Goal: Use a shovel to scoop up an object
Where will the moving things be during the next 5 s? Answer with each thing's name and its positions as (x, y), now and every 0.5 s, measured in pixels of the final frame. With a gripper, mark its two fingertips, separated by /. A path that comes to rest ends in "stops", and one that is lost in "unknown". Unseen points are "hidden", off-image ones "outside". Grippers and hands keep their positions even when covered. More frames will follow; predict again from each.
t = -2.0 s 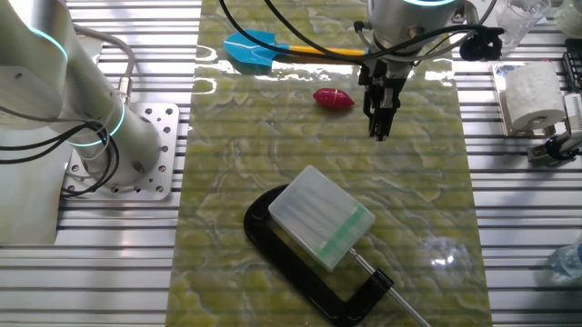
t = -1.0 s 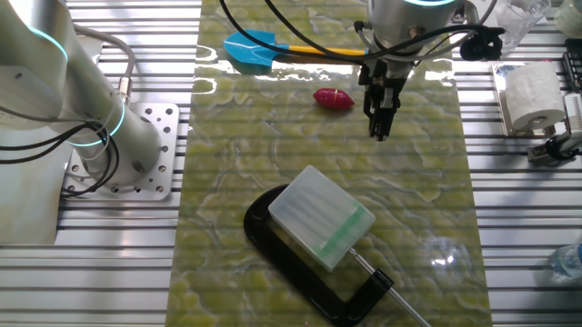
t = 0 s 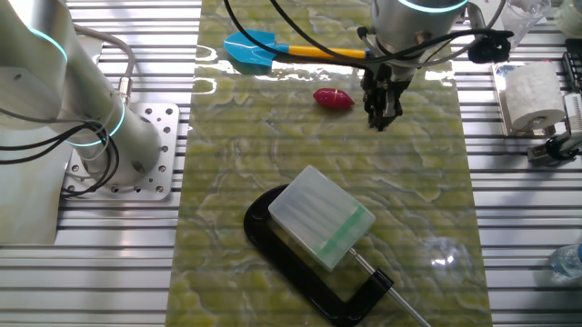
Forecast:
gripper: (368, 100)/(373, 128) (369, 113)/(370, 117) (370, 115)/(370, 115) (370, 115)/(370, 115) (370, 114)/(370, 114) (370, 114)/(370, 114) (370, 112)/(370, 112) (368, 98)/(368, 98) (365, 79)/(365, 81) (373, 63)/(374, 71) (373, 63)/(374, 71)

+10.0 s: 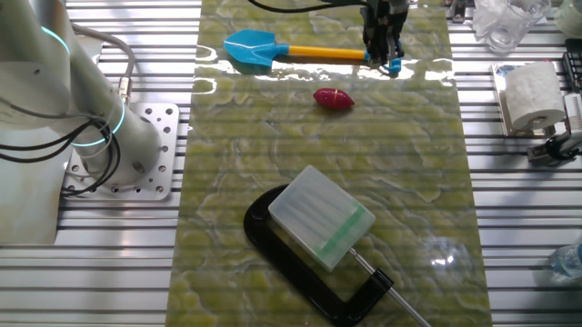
gripper: (373, 67)/(374, 67) (374, 67)/(374, 67) (374, 66)/(374, 66) (377, 60)/(377, 60) (377, 56)/(377, 56) (377, 55)/(377, 55) (376, 64)/(376, 64) (376, 64)/(376, 64) (375, 64)/(375, 64) (375, 64)/(375, 64) (379, 59)/(378, 62)

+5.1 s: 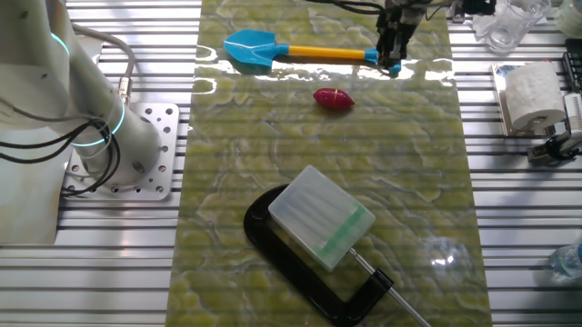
gripper: (381, 56)/(381, 63) (378, 58)/(378, 74) (379, 58)/(379, 73) (378, 61)/(378, 72) (377, 58)/(378, 72) (369, 37)/(368, 52) (352, 39)/(352, 54) (346, 41)/(346, 50) (335, 43)/(334, 50) stops

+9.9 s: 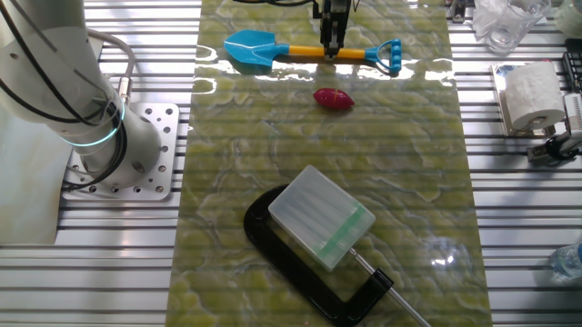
blue and yellow toy shovel: (313, 52) (313, 52) (313, 51) (316, 44) (324, 35) (335, 24) (346, 13) (350, 9) stops
gripper: (329, 52)/(329, 59) (328, 53)/(329, 59) (329, 52)/(329, 57) (332, 44)/(333, 49) (339, 33)/(341, 37) (349, 18)/(352, 22) (358, 3)/(362, 6) stops

